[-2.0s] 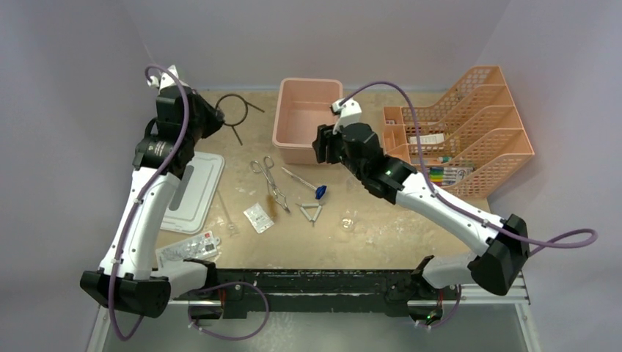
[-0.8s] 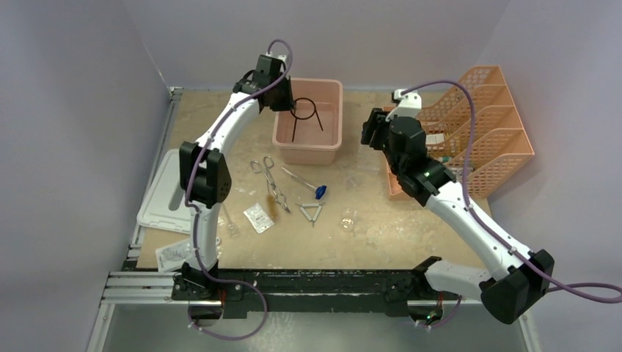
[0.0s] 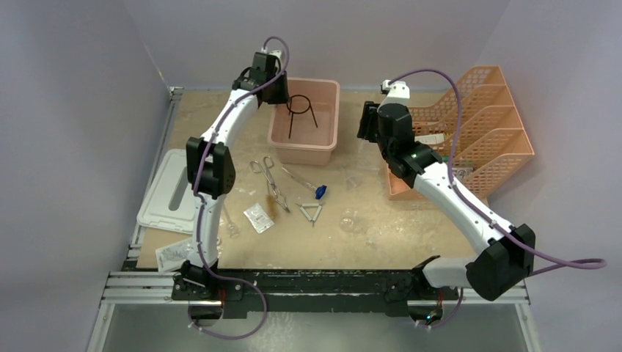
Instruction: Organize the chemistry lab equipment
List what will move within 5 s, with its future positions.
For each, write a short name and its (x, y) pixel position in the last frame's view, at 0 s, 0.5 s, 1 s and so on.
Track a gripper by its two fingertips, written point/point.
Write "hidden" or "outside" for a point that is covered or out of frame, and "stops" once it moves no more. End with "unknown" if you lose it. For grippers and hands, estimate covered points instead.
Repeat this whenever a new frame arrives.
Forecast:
metal crucible tongs: (271, 182) (271, 182) (271, 182) (271, 182) (271, 182) (271, 182) (271, 182) (270, 183) (270, 183) (266, 171) (262, 168)
robot's left gripper: (285, 101)/(290, 100) (275, 87)/(287, 86) (228, 114)/(251, 107) (233, 158)/(246, 151) (243, 167)/(253, 160) (234, 164)/(245, 157) (224, 164)/(236, 155) (223, 165)/(236, 155) (224, 167)/(237, 157) (238, 178)/(253, 161) (249, 169)/(257, 158)
robot's right gripper: (362, 120)/(380, 121) (356, 121)/(374, 121) (344, 128)/(361, 126) (335, 141)/(350, 140) (320, 160)/(335, 157) (279, 202)/(290, 193) (284, 212)/(290, 207) (285, 213)/(288, 210) (289, 209)/(289, 209) (283, 196)/(283, 196) (279, 197)/(279, 197)

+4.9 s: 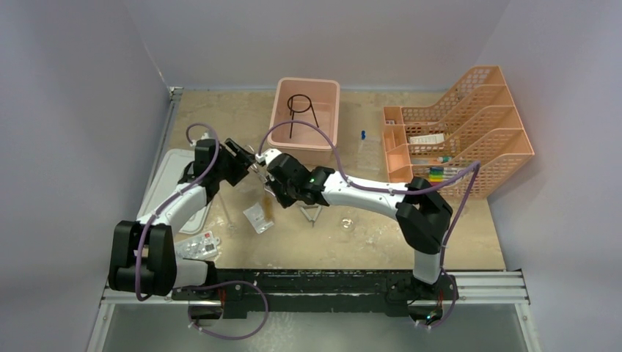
metal crucible tongs: (262, 168) (257, 164) (246, 150) (258, 134) (268, 127) (276, 126) (270, 143) (271, 181) (275, 198) stops
brown test tube brush: (267, 198) (267, 198) (267, 198) (267, 198) (267, 198) (267, 198) (267, 198) (276, 201) (282, 202) stops
robot's left gripper: (248, 170)/(258, 158) (253, 158)/(255, 156) (248, 147)/(249, 146) (265, 121)/(266, 120) (276, 118)/(277, 118) (277, 117)/(278, 117) (272, 118)/(281, 115) (254, 119)/(268, 113) (221, 162)/(236, 152) (221, 177)/(234, 167) (221, 176)/(235, 166)
robot's right gripper: (280, 197)/(280, 197) (276, 194)/(276, 194) (267, 187)/(279, 178) (257, 137)/(274, 131) (263, 142)/(271, 140) (266, 139)/(269, 139) (285, 136)/(288, 135) (303, 118)/(303, 118) (274, 159)/(282, 153) (289, 203)/(294, 191) (292, 199)/(293, 195)

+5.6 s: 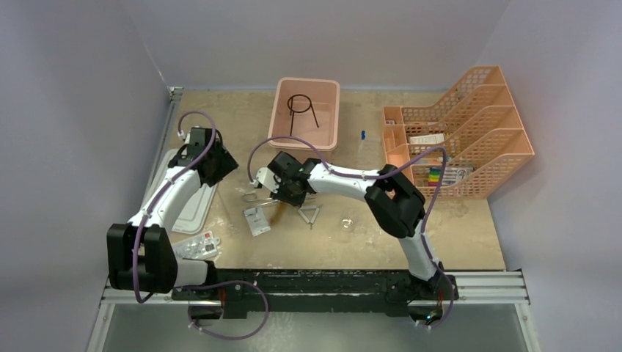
metal crucible tongs: (275, 198) (274, 194) (269, 182) (272, 144) (290, 113) (314, 111) (321, 115) (323, 122) stops
robot's left gripper: (222, 177)/(235, 167) (222, 176)/(234, 166) (218, 172)/(231, 158) (198, 142)/(214, 123) (198, 142)/(214, 124) (207, 150)/(223, 134) (210, 152)/(227, 136) (211, 152)/(229, 138) (212, 153)/(229, 139) (219, 149)/(236, 137) (234, 159)/(252, 150)
robot's right gripper: (293, 204)/(294, 199) (294, 200)/(294, 200) (286, 185)/(286, 185) (285, 176)/(285, 176) (313, 116)/(313, 116) (315, 123)/(315, 123) (319, 126)/(319, 126) (319, 135)/(320, 135) (317, 124)/(326, 125) (316, 101)/(329, 101) (311, 147)/(323, 144)

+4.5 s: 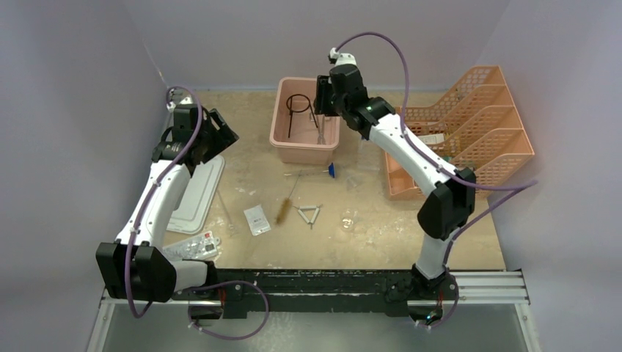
brown test tube brush: (288, 201) (288, 201) (288, 201) (288, 201) (288, 198) (288, 193) (301, 148) (310, 114) (317, 119) (315, 127) (314, 130)
robot's left gripper: (219, 149)/(237, 136) (238, 160)/(256, 152) (274, 177)/(287, 178) (289, 185)/(299, 188) (290, 191)/(294, 192) (293, 187)/(294, 188) (312, 140)/(313, 140) (316, 95)/(317, 95) (324, 106)/(325, 105) (322, 113)/(327, 113) (315, 108)/(325, 108)
robot's right gripper: (315, 103)/(328, 103) (311, 150)/(324, 147) (334, 155)/(347, 158) (354, 158)/(366, 164) (353, 158)/(363, 164) (354, 148)/(365, 152) (354, 135)/(365, 140) (354, 137)/(366, 141) (354, 138)/(366, 141) (355, 139)/(367, 142) (348, 143)/(361, 142)

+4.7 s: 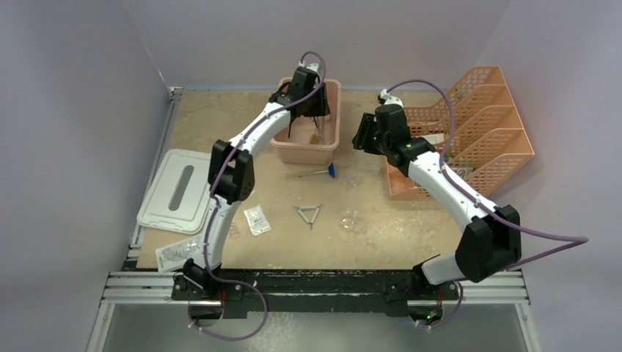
graduated cylinder with blue base: (313, 173) (313, 173) (313, 173) (313, 173) (315, 174) (310, 173) (305, 182) (304, 192) (304, 192) (304, 189) (304, 163)
robot's left gripper: (322, 112)/(329, 111) (298, 104)/(311, 103) (261, 133)/(276, 131) (256, 133)/(271, 130) (254, 133)/(269, 130) (247, 152)/(262, 147) (266, 158)/(282, 155) (294, 176)/(307, 177) (297, 194)/(305, 196) (299, 197)/(304, 198) (302, 172)/(306, 174)
robot's right gripper: (355, 140)/(367, 142) (338, 156)/(352, 154) (330, 162)/(341, 161) (329, 166)/(337, 165) (330, 165)/(331, 165) (328, 164)/(329, 164) (324, 171)/(324, 171) (320, 176)/(320, 176) (317, 174)/(317, 174) (316, 174)/(317, 174) (326, 138)/(338, 136)

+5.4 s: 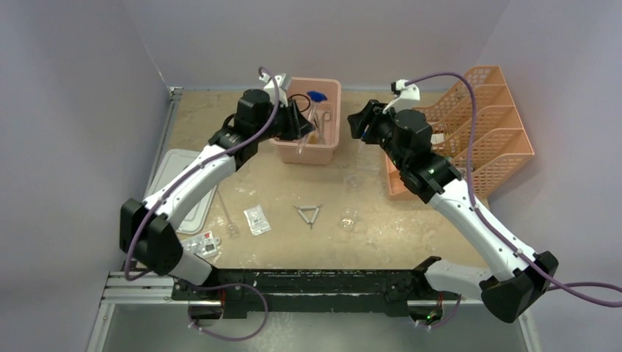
graduated cylinder with blue base: (310, 119) (320, 108) (321, 113) (323, 122) stops
robot's left gripper: (309, 127)/(314, 127) (320, 113)/(325, 112) (318, 120)/(323, 119) (319, 130)/(324, 129) (319, 126)/(327, 125) (300, 109)/(317, 107) (230, 152)/(251, 145) (217, 207)/(228, 201) (220, 216)/(228, 211) (225, 215)/(229, 212) (231, 205)/(233, 204)
robot's right gripper: (350, 116)/(365, 117) (356, 118)/(372, 118) (354, 120)/(370, 120) (351, 122)/(367, 122) (351, 121)/(366, 121) (349, 121)/(366, 121) (341, 128)/(357, 128) (336, 133)/(351, 134) (336, 137)/(350, 137) stops

